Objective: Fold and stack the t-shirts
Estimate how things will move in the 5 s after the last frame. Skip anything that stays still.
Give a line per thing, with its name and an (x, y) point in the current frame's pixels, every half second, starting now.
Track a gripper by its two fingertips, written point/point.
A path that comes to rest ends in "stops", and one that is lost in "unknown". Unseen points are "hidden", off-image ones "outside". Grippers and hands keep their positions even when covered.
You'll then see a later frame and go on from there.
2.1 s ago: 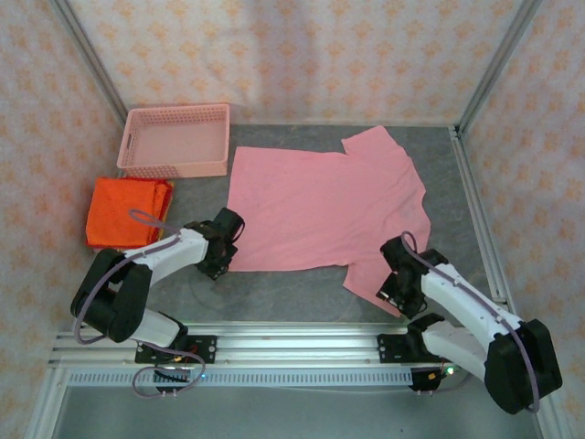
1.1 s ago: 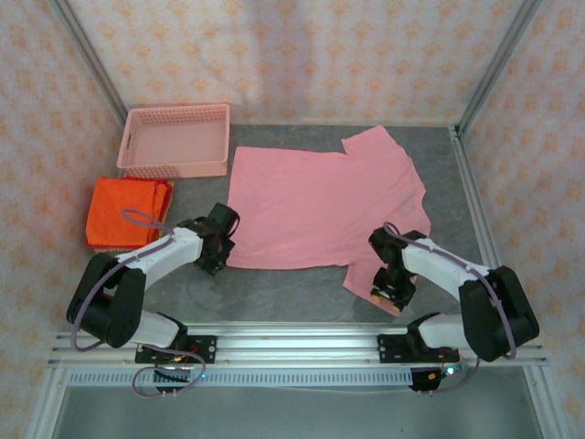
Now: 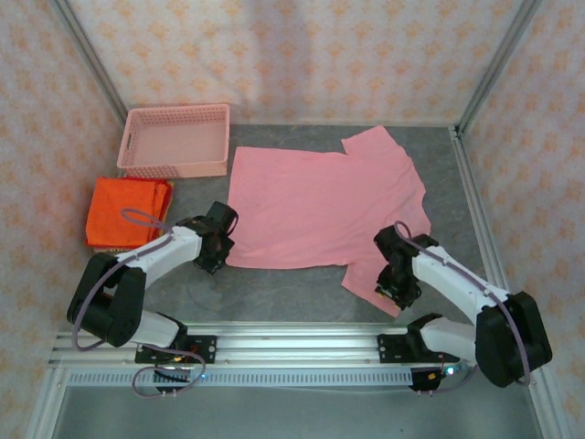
pink t-shirt: (334, 212) (333, 211) (333, 210) (333, 210) (333, 210) (332, 209) (327, 209) (323, 206) (320, 203) stops
robot's left gripper: (219, 257)/(219, 257) (218, 256)/(218, 256) (217, 255)/(217, 255) (217, 255)/(217, 255) (217, 255)/(217, 255) (216, 255)/(216, 255) (209, 254)/(209, 254) (209, 245)/(209, 245) (208, 250)/(208, 250) (206, 245)/(206, 245) (211, 232)/(211, 232)
robot's right gripper: (385, 297)/(396, 304) (376, 293)/(386, 300) (362, 268)/(375, 278) (378, 290)/(391, 302) (378, 302)/(386, 309) (388, 298)/(388, 298) (391, 281)/(391, 281) (383, 255)/(383, 255) (386, 239)/(386, 240) (391, 237)/(391, 237) (404, 243)/(404, 243)

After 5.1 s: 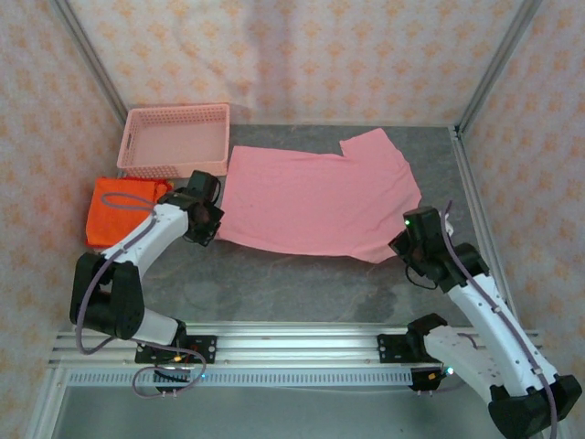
pink t-shirt: (323, 199) (323, 196) (323, 194) (325, 192) (325, 191) stops
robot's left gripper: (212, 229)/(212, 229) (214, 220)/(214, 220) (216, 210)/(216, 210) (213, 212)/(213, 212) (215, 206)/(215, 206) (217, 200)/(217, 200) (220, 197)/(220, 197) (221, 196)/(221, 195) (222, 197)/(222, 197) (224, 197)/(225, 197) (218, 206)/(238, 184)
robot's right gripper: (404, 243)/(404, 244) (397, 233)/(397, 233) (397, 220)/(397, 220) (392, 198)/(392, 198) (394, 191)/(394, 191) (394, 183)/(394, 183) (392, 177)/(392, 177) (390, 166)/(391, 166) (391, 169)/(391, 169) (388, 179)/(388, 179) (388, 178)/(388, 178)

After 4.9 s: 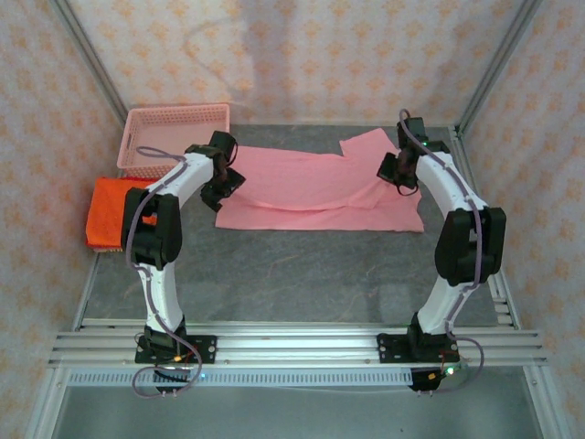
pink t-shirt: (324, 187) (324, 187) (324, 187) (323, 191) (319, 214) (318, 218) (316, 219) stops
robot's left gripper: (220, 206)/(236, 188) (216, 203)/(237, 180) (239, 207)/(250, 199) (236, 218)/(244, 211) (228, 239)/(237, 231) (226, 242)/(235, 234) (225, 242)/(234, 234) (225, 243)/(235, 234) (219, 248)/(233, 237) stops
robot's right gripper: (388, 178)/(389, 178) (377, 170)/(397, 180) (383, 187)/(397, 194) (380, 214)/(390, 220) (380, 238)/(394, 249) (366, 229)/(377, 236) (362, 233)/(362, 233) (355, 204)/(356, 205) (357, 187)/(370, 196) (362, 213)/(367, 217) (359, 211)/(359, 211)

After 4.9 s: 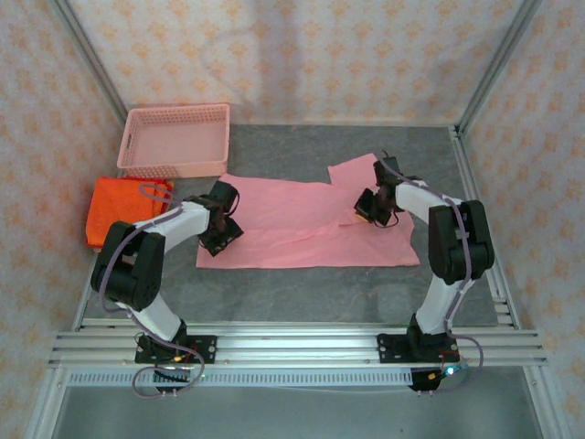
robot's left gripper: (220, 248)/(234, 237) (218, 248)/(234, 237) (228, 206)/(244, 196) (224, 223)/(239, 215) (221, 233)/(240, 221) (216, 185)/(232, 177) (209, 185)/(219, 180) (211, 192)/(221, 188) (216, 189)/(216, 189) stops
robot's right gripper: (360, 216)/(360, 216) (351, 191)/(361, 199) (368, 200)/(376, 207) (370, 213)/(375, 217) (368, 214)/(378, 221) (362, 191)/(374, 199) (363, 194)/(375, 202) (363, 194)/(375, 202) (363, 194)/(374, 202) (375, 156)/(386, 163) (363, 160)/(374, 162)

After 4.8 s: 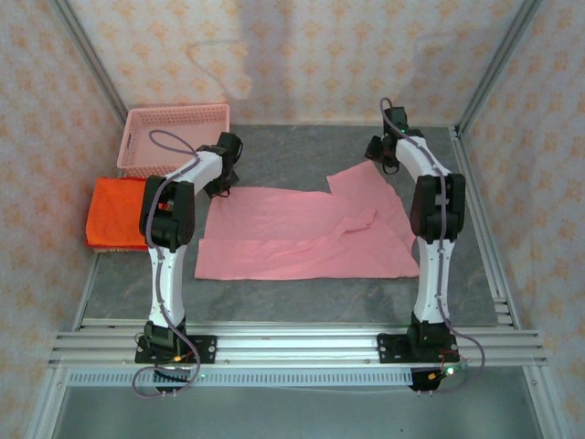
pink t-shirt: (313, 232) (313, 232) (313, 232) (313, 232) (314, 231) (314, 233) (313, 239) (312, 245) (309, 251) stops
robot's left gripper: (217, 189)/(217, 189) (217, 189)/(217, 189) (217, 190)/(217, 189) (219, 189)/(219, 189) (215, 188)/(215, 188) (210, 193)/(210, 193) (205, 203)/(205, 203) (198, 216)/(198, 216) (197, 239)/(197, 239) (200, 251)/(200, 251) (199, 255)/(199, 255)
robot's right gripper: (370, 155)/(381, 159) (363, 161)/(374, 164) (369, 164)/(370, 164) (369, 163)/(369, 163) (378, 155)/(378, 156) (384, 167)/(384, 167) (392, 182)/(392, 182) (397, 203)/(398, 203) (397, 220)/(397, 220) (391, 231)/(391, 232) (386, 244)/(387, 244)

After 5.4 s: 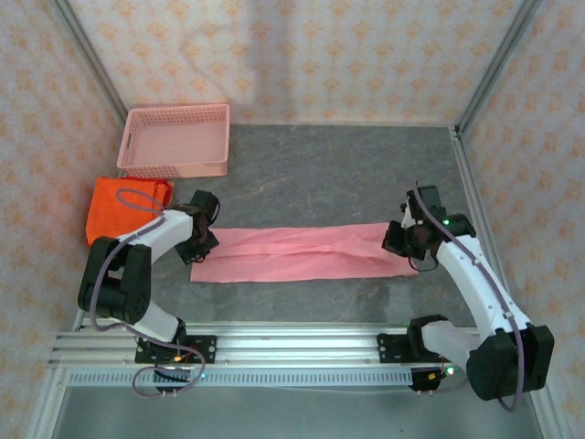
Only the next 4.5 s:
robot's left gripper: (198, 255)/(198, 255) (187, 258)/(203, 249) (197, 246)/(223, 234) (201, 244)/(227, 232) stops
robot's right gripper: (387, 245)/(388, 245) (376, 247)/(394, 254) (363, 251)/(378, 255) (371, 286)/(379, 288) (368, 270)/(368, 270) (356, 264)/(358, 264) (347, 250)/(367, 255) (349, 237)/(362, 239) (364, 256)/(382, 261) (348, 248)/(361, 253)

